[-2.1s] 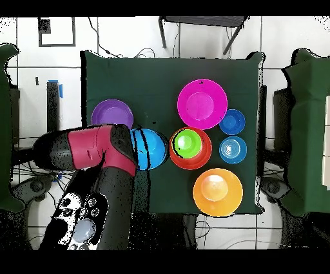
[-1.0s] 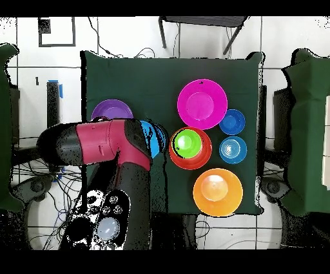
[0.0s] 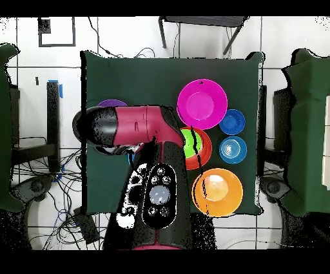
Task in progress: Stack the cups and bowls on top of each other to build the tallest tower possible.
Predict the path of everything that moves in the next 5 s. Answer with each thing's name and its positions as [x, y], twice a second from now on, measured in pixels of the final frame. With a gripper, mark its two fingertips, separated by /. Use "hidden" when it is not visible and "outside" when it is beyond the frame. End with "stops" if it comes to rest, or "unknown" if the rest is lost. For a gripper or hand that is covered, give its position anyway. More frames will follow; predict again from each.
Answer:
light blue bowl: [151, 154] [148, 157] [154, 157] [171, 154] [184, 150] [185, 150] [185, 148] [186, 143] [188, 140] stops
gripper: [137, 141]/[137, 141] [135, 144]/[135, 144] [140, 144]/[140, 144] [157, 141]/[157, 141] [169, 138]/[169, 138] [170, 138]/[170, 138] [170, 137]/[170, 137] [172, 132]/[172, 132] [174, 125]/[174, 125] stops

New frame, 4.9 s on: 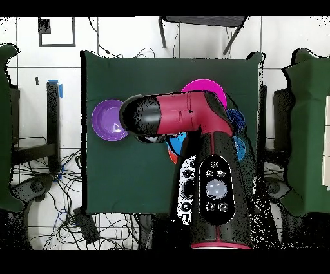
light blue bowl: [188, 140] [187, 140] [187, 140] [187, 140] [189, 141] [191, 143] [192, 145] [191, 147] [186, 150] [185, 151] [187, 149]
gripper: [173, 124]/[173, 124] [173, 126]/[173, 126] [172, 125]/[172, 125] [173, 125]/[173, 125] [174, 126]/[174, 126] [177, 128]/[177, 128] [178, 131]/[178, 131] [176, 135]/[176, 135] [171, 139]/[171, 139] [169, 140]/[169, 140] [172, 139]/[172, 139]

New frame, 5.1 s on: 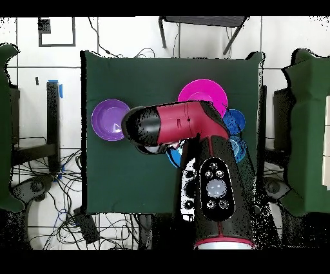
gripper: [173, 138]/[173, 138] [175, 137]/[175, 137] [175, 136]/[175, 136] [174, 137]/[174, 137] [175, 138]/[175, 138] [172, 135]/[182, 140] [172, 132]/[182, 137] [172, 132]/[182, 137] [172, 132]/[182, 137] [170, 131]/[180, 137] [162, 131]/[172, 136]

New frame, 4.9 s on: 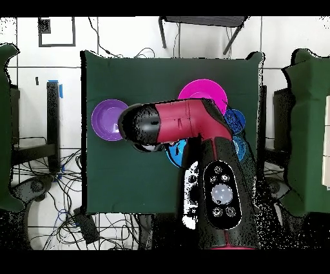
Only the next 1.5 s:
gripper: [163, 131]/[174, 136] [154, 132]/[165, 137] [136, 121]/[147, 126] [120, 116]/[131, 120]

